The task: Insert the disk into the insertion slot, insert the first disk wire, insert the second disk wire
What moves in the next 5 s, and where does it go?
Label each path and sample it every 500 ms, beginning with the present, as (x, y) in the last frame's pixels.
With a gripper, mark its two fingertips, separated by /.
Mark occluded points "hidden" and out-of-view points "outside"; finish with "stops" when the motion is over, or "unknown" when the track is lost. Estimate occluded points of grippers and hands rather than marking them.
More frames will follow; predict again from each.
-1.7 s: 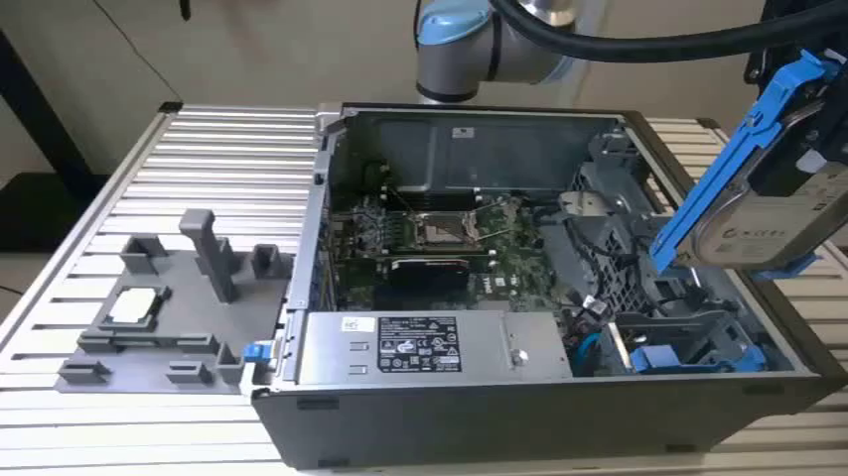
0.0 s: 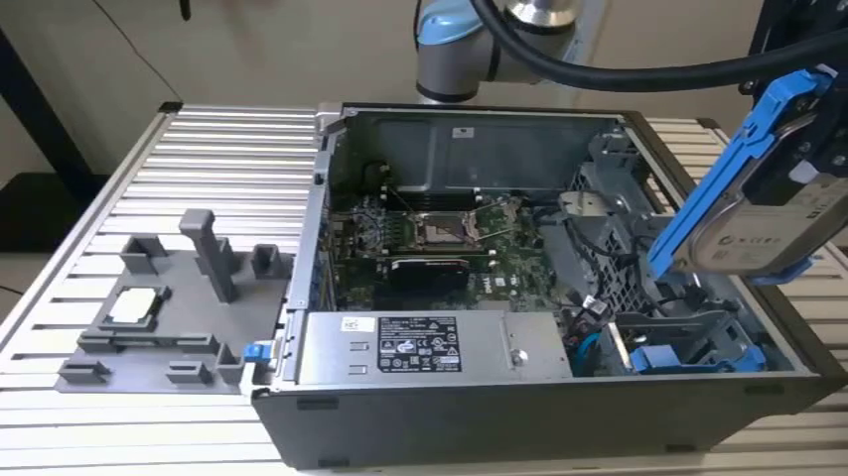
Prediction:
hard disk in blue caddy: (784, 189) (778, 201) (772, 212) (765, 224) (756, 235) (749, 245) (744, 250) (742, 254) (741, 257) (735, 265) (730, 272)
gripper: (742, 175)/(763, 198) (739, 185)/(760, 209) (735, 199)/(756, 223) (727, 209)/(747, 233) (720, 218)/(739, 243) (714, 227)/(732, 252) (711, 234)/(730, 258) (709, 239)/(728, 263) (708, 240)/(727, 264) (703, 248)/(721, 272) (696, 256)/(714, 280)

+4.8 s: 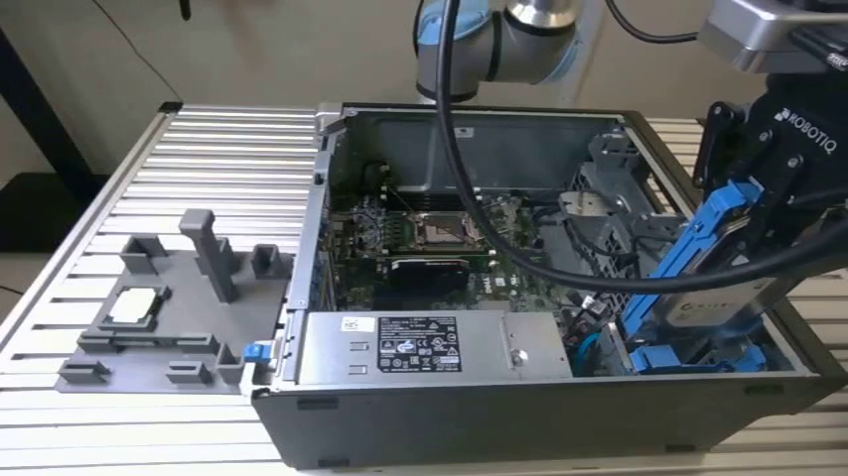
hard disk in blue caddy: (731, 270) (727, 276) (723, 283) (719, 290) (715, 296) (710, 302) (706, 308) (702, 313) (702, 313) (693, 328) (681, 343)
gripper: (699, 253)/(716, 277) (694, 260)/(710, 284) (692, 264)/(709, 288) (687, 271)/(703, 295) (682, 278)/(697, 302) (676, 285)/(691, 309) (671, 292)/(686, 316) (667, 298)/(681, 322) (667, 298)/(681, 322) (665, 295)/(683, 325) (671, 285)/(691, 317)

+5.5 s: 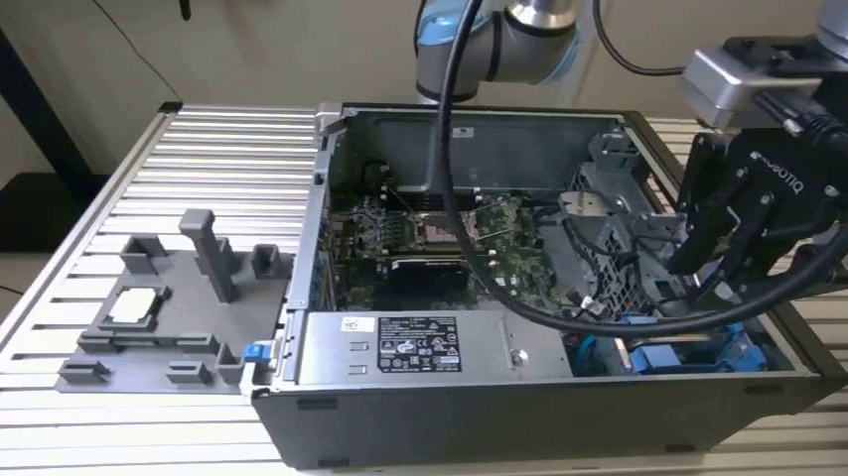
gripper: (684, 268)/(706, 300) (693, 258)/(715, 290) (708, 256)/(732, 288) (721, 253)/(745, 285) (713, 245)/(736, 275) (712, 245)/(735, 275) (712, 243)/(734, 273) (709, 242)/(732, 271) stops

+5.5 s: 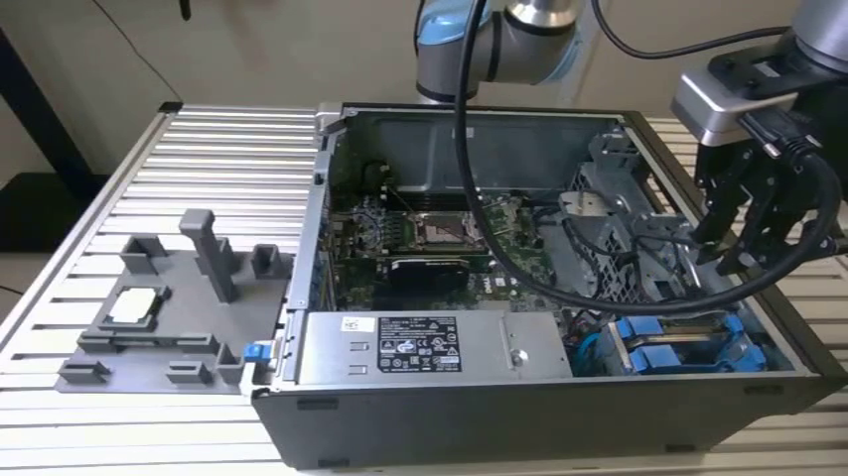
gripper: (708, 237)/(731, 266) (706, 237)/(728, 265) (705, 237)/(727, 265) (705, 237)/(726, 265) (711, 246)/(719, 257) (712, 247)/(718, 256) (712, 247)/(718, 256) (711, 247)/(718, 256) (710, 250)/(717, 258) (712, 253)/(719, 262) (715, 258)/(722, 267)

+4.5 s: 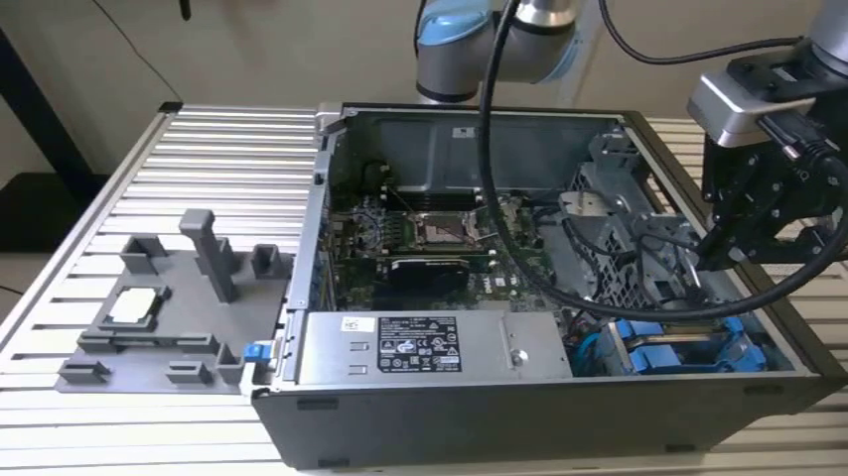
black disk wire: (657, 254) (659, 256) (661, 259) (663, 263) (664, 266) stops
gripper: (712, 253)/(719, 262) (715, 258)/(722, 267) (718, 266)/(724, 275) (719, 275)/(726, 284) (721, 286)/(728, 296) (719, 294)/(725, 303) (715, 299)/(721, 309) (713, 302)/(719, 311) stops

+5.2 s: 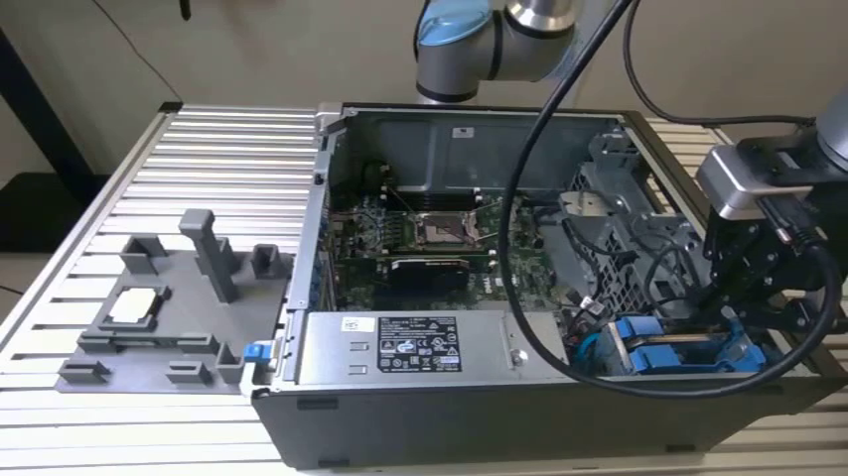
gripper: (708, 305)/(713, 314) (707, 307)/(713, 316) (705, 310)/(710, 319) (703, 313)/(707, 322) (701, 310)/(709, 325) (709, 299)/(718, 316) (723, 284)/(733, 301) (738, 268)/(748, 285) (741, 265)/(752, 282) (736, 260)/(747, 277) (720, 252)/(730, 269)

